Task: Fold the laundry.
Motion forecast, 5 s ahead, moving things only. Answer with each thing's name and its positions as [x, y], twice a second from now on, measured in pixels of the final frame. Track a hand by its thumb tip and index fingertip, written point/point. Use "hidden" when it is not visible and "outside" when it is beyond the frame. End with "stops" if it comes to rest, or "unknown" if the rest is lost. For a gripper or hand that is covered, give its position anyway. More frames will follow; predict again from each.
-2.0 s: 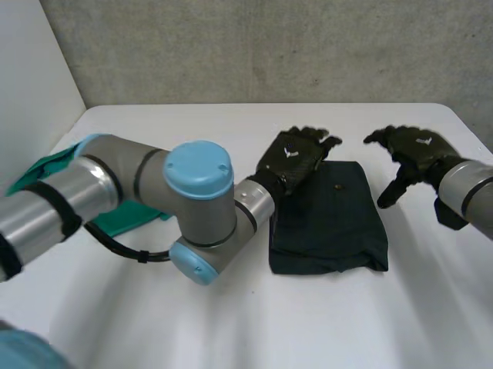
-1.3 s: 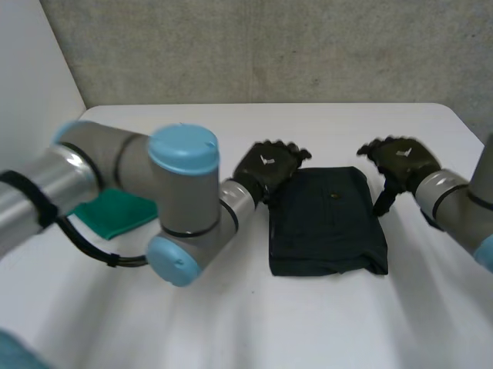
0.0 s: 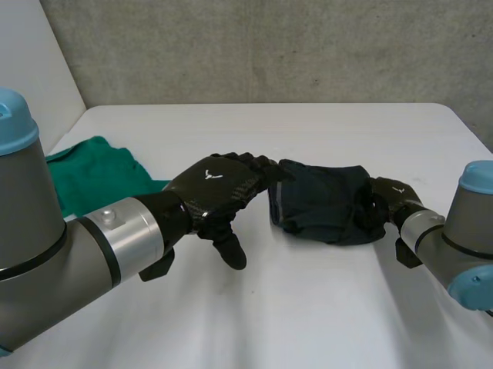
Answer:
dark folded shorts: [327, 203] [327, 220] [328, 221] [336, 203] [436, 165] [461, 169] [454, 176] stops
green towel: [92, 189] [92, 189] [92, 189] [92, 189] [92, 189] [92, 189] [92, 189] [92, 189] [101, 190] [166, 208] [297, 248]
left robot hand: [240, 266]/[293, 178] [233, 268]/[284, 180] [232, 273]/[282, 184] [229, 268]/[278, 181] [230, 261]/[280, 173] [240, 260]/[287, 171] [237, 256]/[285, 165] [162, 159]/[183, 75] [94, 186]/[111, 141] [142, 193]/[158, 148] [208, 226]/[240, 153]
right robot hand: [365, 224]/[360, 198] [371, 239]/[357, 202] [371, 248]/[357, 203] [382, 209]/[367, 175] [487, 175]/[479, 148] outside outside [471, 110]/[456, 41] [353, 220]/[319, 155] [368, 243]/[335, 178] [384, 255]/[354, 190]

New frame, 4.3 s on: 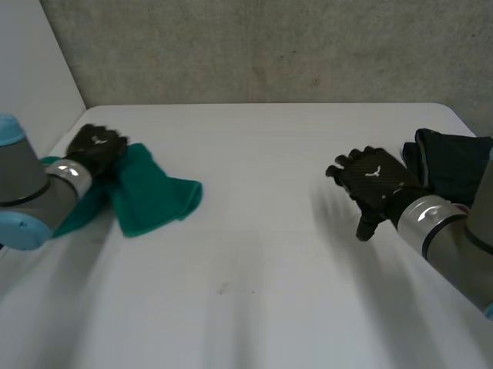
green towel: [114, 192] [244, 232] [297, 248] [290, 232] [275, 211] [254, 200] [267, 211] [262, 210] [231, 158] [233, 96] [235, 35]
left robot hand: [116, 180]/[126, 146] [182, 213]/[208, 151] [218, 244]/[243, 189] [210, 213]/[227, 180] [185, 167]/[199, 141] [159, 157]/[171, 127] [151, 174]/[166, 142] [144, 178]/[158, 146] [87, 131]/[99, 91] [82, 65]/[92, 45] [77, 0]/[85, 0]
right robot hand: [362, 238]/[327, 173] [377, 250]/[346, 185] [383, 257]/[357, 195] [365, 231]/[351, 184] [350, 219]/[334, 180] [357, 257]/[312, 204] [344, 219]/[300, 168] [340, 244]/[308, 217] [416, 151]/[398, 121] [408, 82]/[393, 60] [401, 14]/[387, 0]

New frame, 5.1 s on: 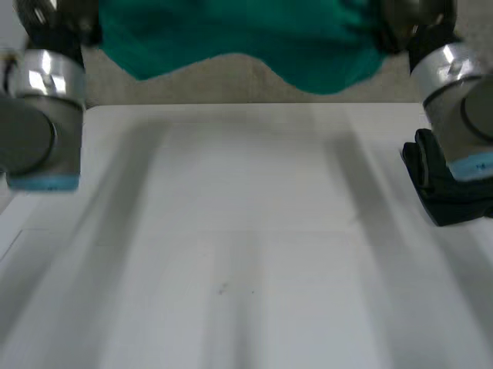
green towel: [243, 31] [268, 174] [273, 203] [273, 204] [267, 161] [260, 108] [252, 55] [247, 129] [246, 195] [249, 202] [252, 207]
left robot hand: [91, 40]/[100, 12] [135, 189]/[148, 162] [142, 211]/[155, 183] [137, 205]/[150, 178] [125, 164]/[137, 136] [112, 114]/[122, 85] [98, 64]/[106, 33] [109, 162]/[124, 114] [115, 247]/[135, 191] [104, 257]/[123, 215] [100, 256]/[117, 225]
right robot hand: [390, 49]/[376, 22] [415, 232]/[369, 184] [353, 253]/[307, 201] [344, 237]/[309, 204] [358, 179]/[330, 152] [373, 110]/[352, 85] [387, 41]/[373, 17] [386, 155]/[364, 124] [389, 256]/[357, 220] [401, 269]/[367, 234] [408, 271]/[375, 234]

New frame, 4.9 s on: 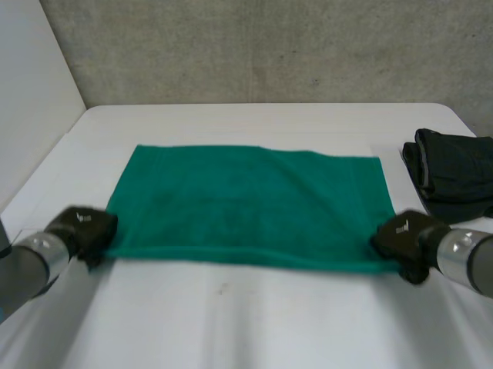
green towel: [251, 207] [257, 206] [262, 206] [273, 206] [290, 207] [295, 209] [280, 214] [265, 218] [263, 223] [253, 224] [245, 227]
left robot hand: [96, 264]/[112, 234] [119, 223]/[135, 185] [142, 182]/[157, 136] [156, 172]/[169, 117] [154, 207]/[166, 144] [160, 226]/[174, 157] [180, 220]/[198, 151] [199, 214]/[222, 145] [206, 235]/[229, 169] [161, 214]/[172, 141] [158, 217]/[166, 145]
right robot hand: [411, 279]/[375, 244] [400, 237]/[372, 194] [389, 194]/[370, 143] [400, 180]/[384, 128] [442, 206]/[423, 168] [446, 227]/[425, 193] [396, 239]/[372, 195] [345, 252]/[318, 197] [339, 249]/[316, 203] [270, 246]/[246, 217] [244, 251]/[219, 216]

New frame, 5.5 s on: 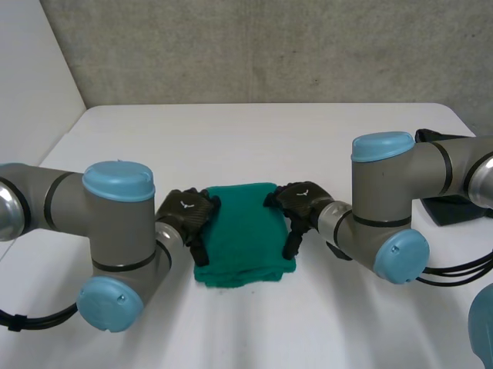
green towel: [244, 234] [243, 234] [243, 233] [244, 233] [251, 221] [253, 219] [253, 219] [265, 212] [334, 187] [403, 144] [426, 118]
left robot hand: [203, 263]/[217, 202] [201, 230]/[223, 161] [200, 197]/[230, 119] [199, 198]/[229, 119] [199, 199]/[229, 120] [199, 201]/[229, 123] [200, 202]/[230, 124] [200, 202]/[230, 125] [200, 203]/[230, 126] [200, 206]/[230, 129] [203, 209]/[233, 132]
right robot hand: [288, 256]/[266, 203] [275, 268]/[252, 209] [261, 279]/[237, 216] [260, 276]/[235, 217] [273, 250]/[252, 198] [281, 257]/[257, 199] [278, 258]/[254, 200] [283, 233]/[264, 193] [349, 196]/[331, 159] [411, 122]/[394, 87] [441, 100]/[429, 61]

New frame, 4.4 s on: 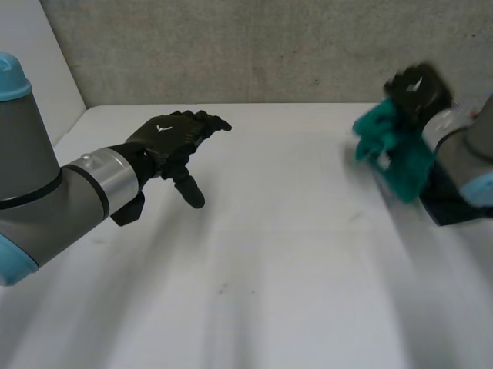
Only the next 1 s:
green towel: [398, 149] [421, 124] [444, 98]
right robot hand: [405, 127]/[387, 92] [435, 105]/[422, 67] [464, 83]/[456, 41]

